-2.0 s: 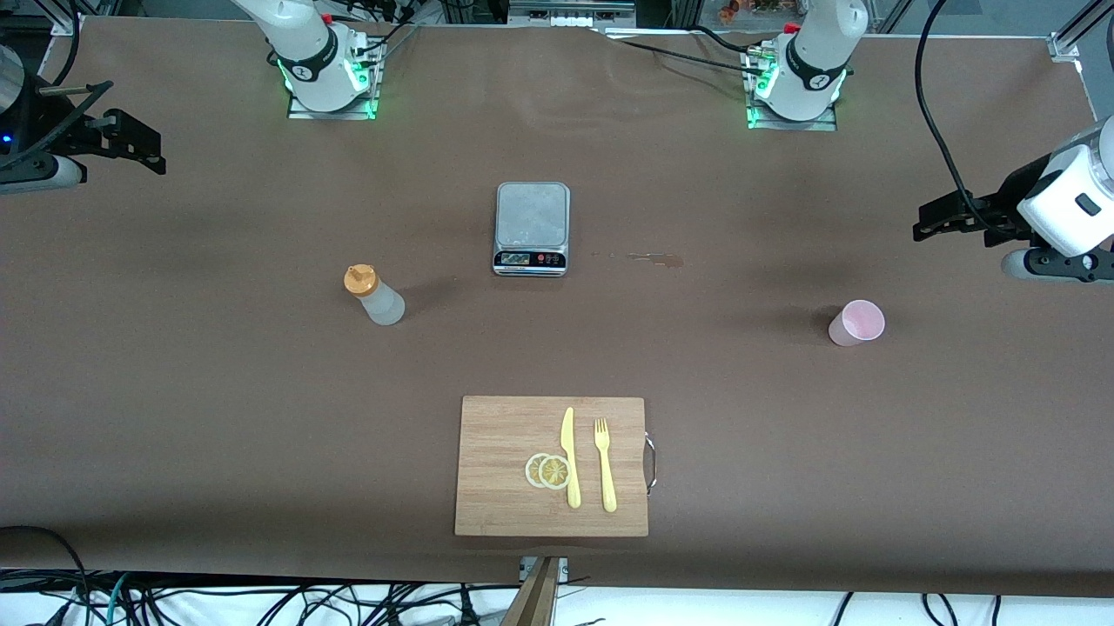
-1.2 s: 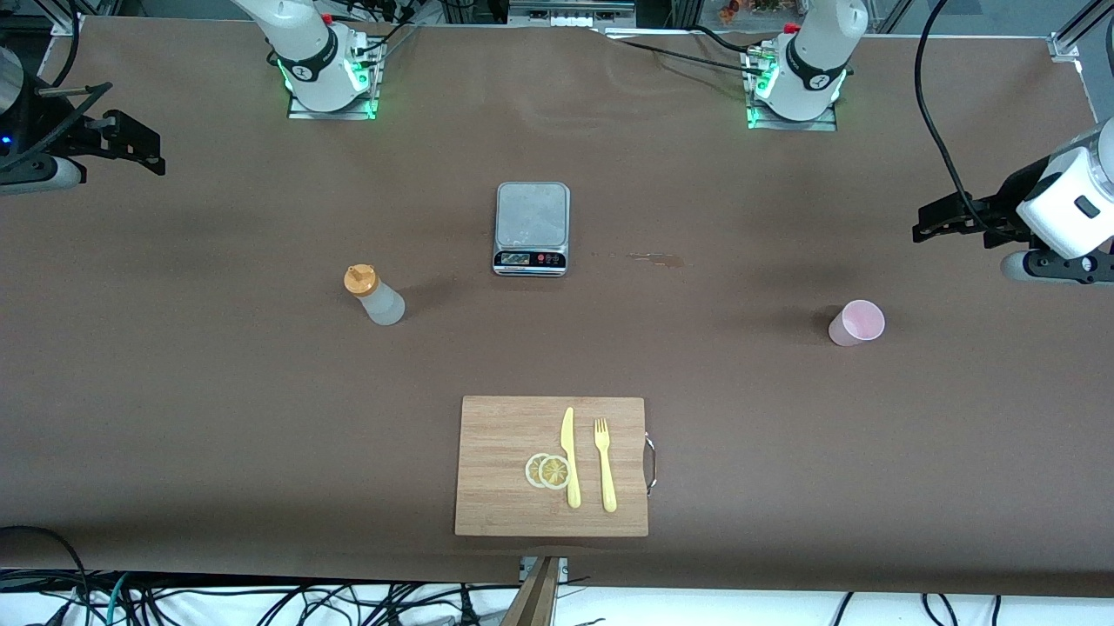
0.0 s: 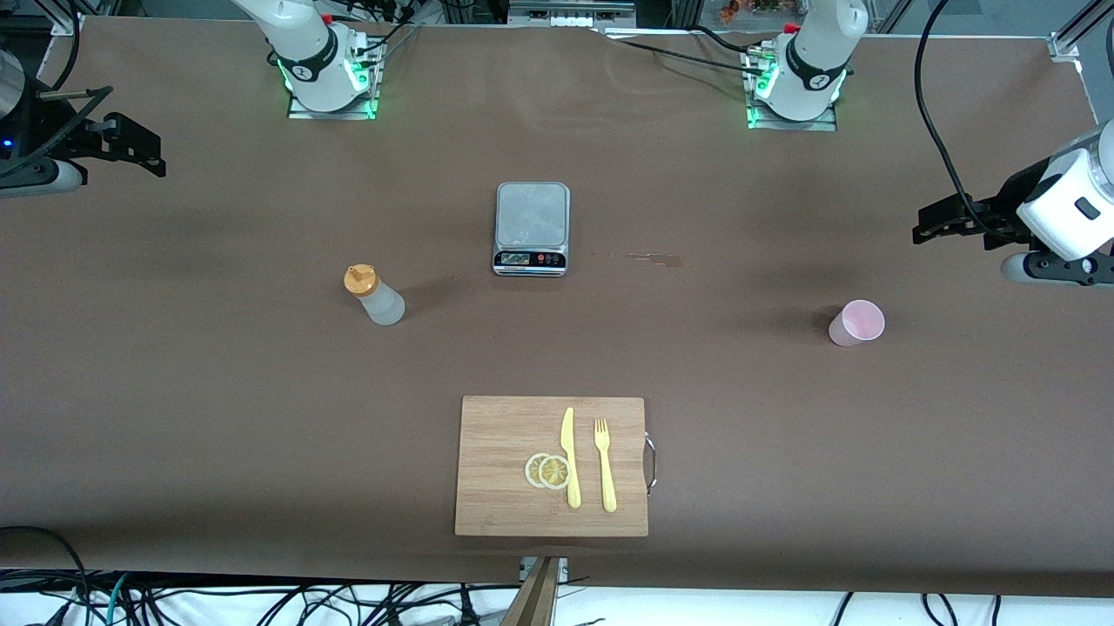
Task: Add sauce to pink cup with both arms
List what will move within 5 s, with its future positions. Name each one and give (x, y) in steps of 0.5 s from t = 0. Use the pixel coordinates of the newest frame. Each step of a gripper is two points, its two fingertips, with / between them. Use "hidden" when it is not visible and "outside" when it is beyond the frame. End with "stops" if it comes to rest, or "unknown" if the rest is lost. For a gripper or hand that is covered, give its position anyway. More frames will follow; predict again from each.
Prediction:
pink cup: (856, 323) (856, 323) (856, 323) (856, 323) (856, 323) (856, 323) (856, 323) (856, 323) (856, 323) (851, 322) (789, 312)
robot's left gripper: (918, 236)/(983, 241) (919, 236)/(984, 241) (919, 236)/(985, 241) (918, 239)/(983, 243) (929, 248)/(993, 250) (934, 301)/(990, 301) (913, 338)/(966, 343) (877, 335)/(925, 342) (868, 330)/(914, 340) (868, 329)/(896, 336) (882, 333)/(884, 334)

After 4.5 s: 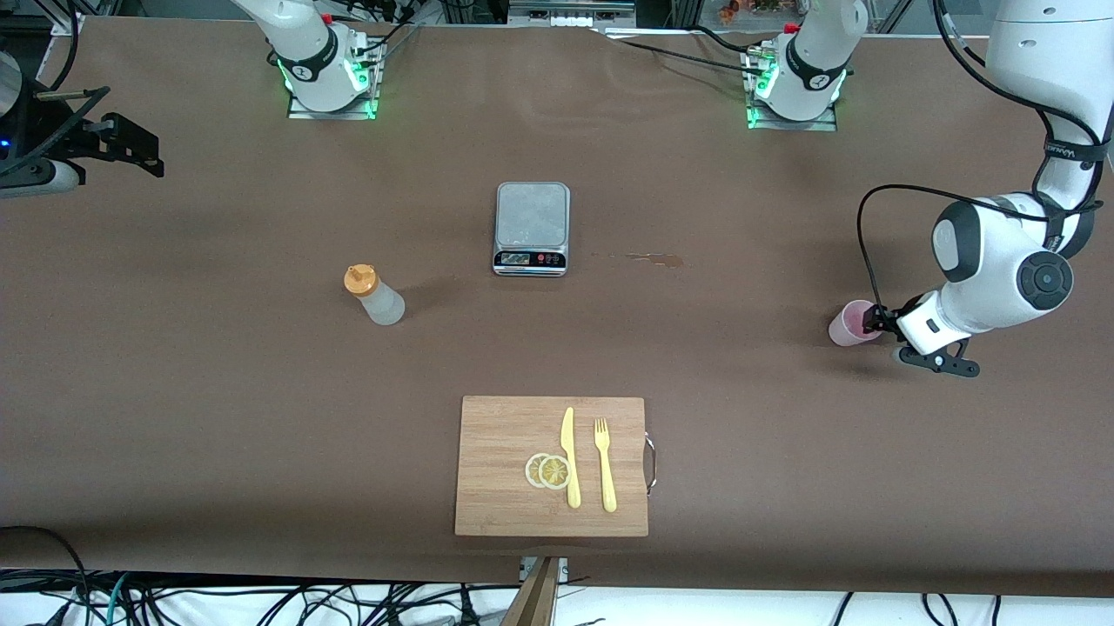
pink cup: (856, 323) (795, 313) (733, 302) (658, 277) (565, 224) hidden hidden hidden (543, 221) stops
robot's left gripper: (866, 329)/(899, 336) (883, 333)/(884, 334) (819, 328)/(820, 329) (671, 276)/(673, 277) (576, 227)/(577, 228) (558, 221)/(559, 221) (555, 222)/(558, 223) (545, 214)/(576, 223) (664, 220)/(723, 224) (890, 237)/(953, 238) (944, 223)/(1013, 230)
robot's right gripper: (85, 178)/(158, 171) (85, 178)/(158, 171) (85, 178)/(158, 171) (85, 178)/(158, 171) (85, 178)/(158, 171) (85, 178)/(158, 171) (85, 178)/(158, 171) (88, 179)/(160, 171) (173, 236)/(227, 205) (244, 294)/(267, 242) (299, 322)/(297, 271)

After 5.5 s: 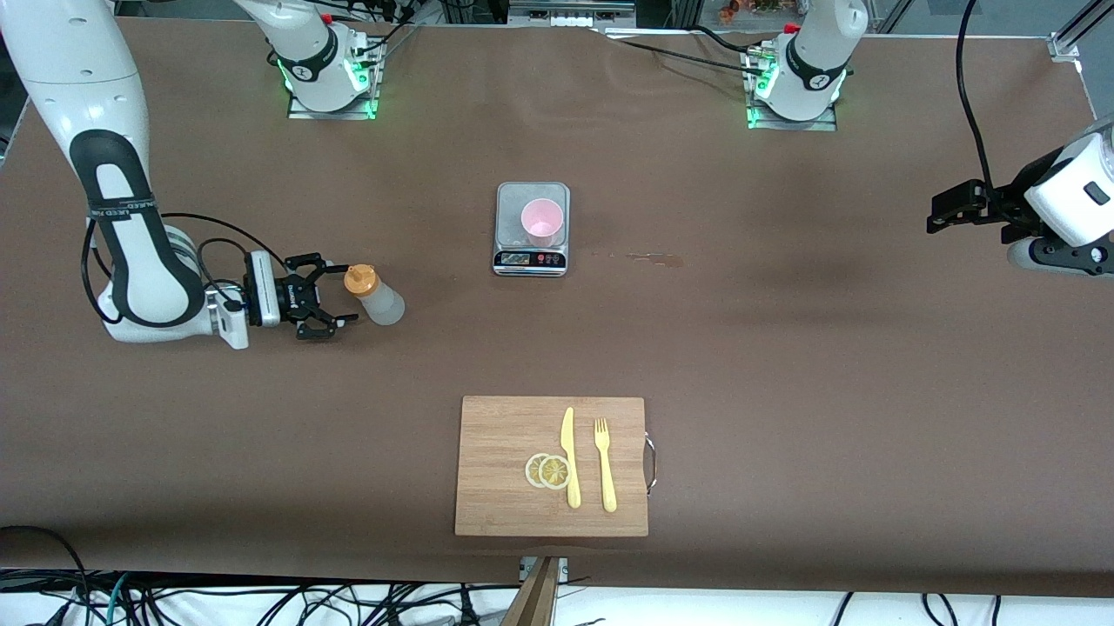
sauce bottle with orange cap: (374, 296) (374, 295) (377, 287) (410, 266) (457, 225) (458, 202) (464, 179) (465, 179) (452, 195) (418, 219) (381, 244)
robot's right gripper: (358, 314)/(349, 269) (391, 301)/(383, 258) (397, 293)/(394, 272) (431, 278)/(430, 262) (474, 234)/(474, 222) (473, 210)/(475, 198) (469, 192)/(471, 181) (468, 195)/(470, 184) (461, 208)/(464, 197) (418, 235)/(419, 222) (371, 255)/(368, 245)

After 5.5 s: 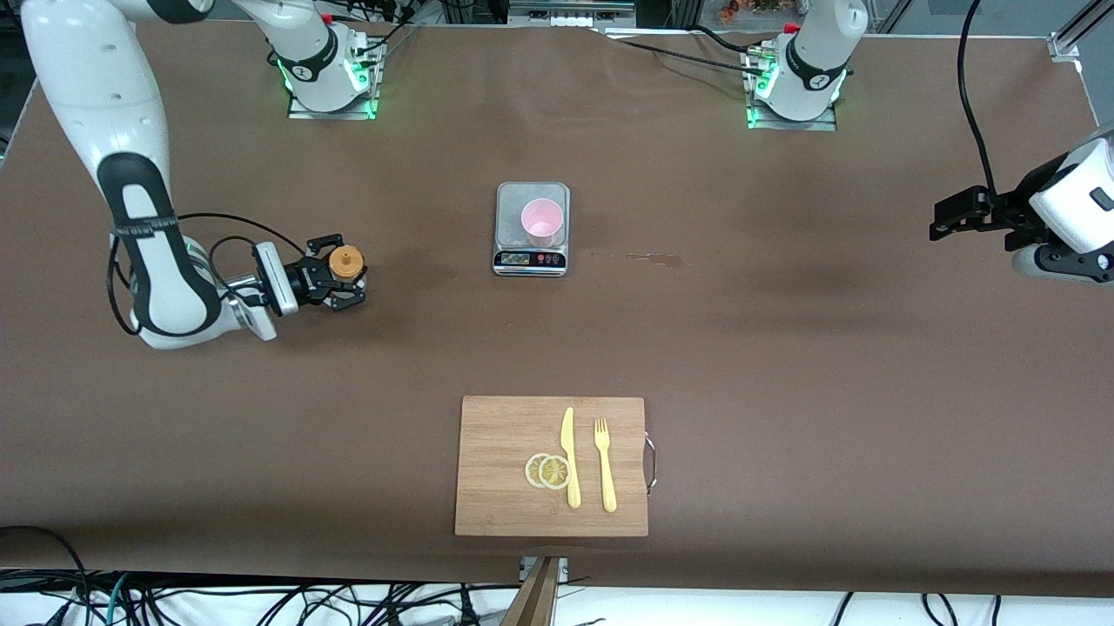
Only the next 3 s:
robot's right gripper: (376, 265)/(372, 256) (382, 271)/(373, 249) (321, 288)/(302, 244) (190, 258)/(193, 201) (142, 199)/(191, 162) (109, 183)/(174, 167) (103, 184)/(169, 169)

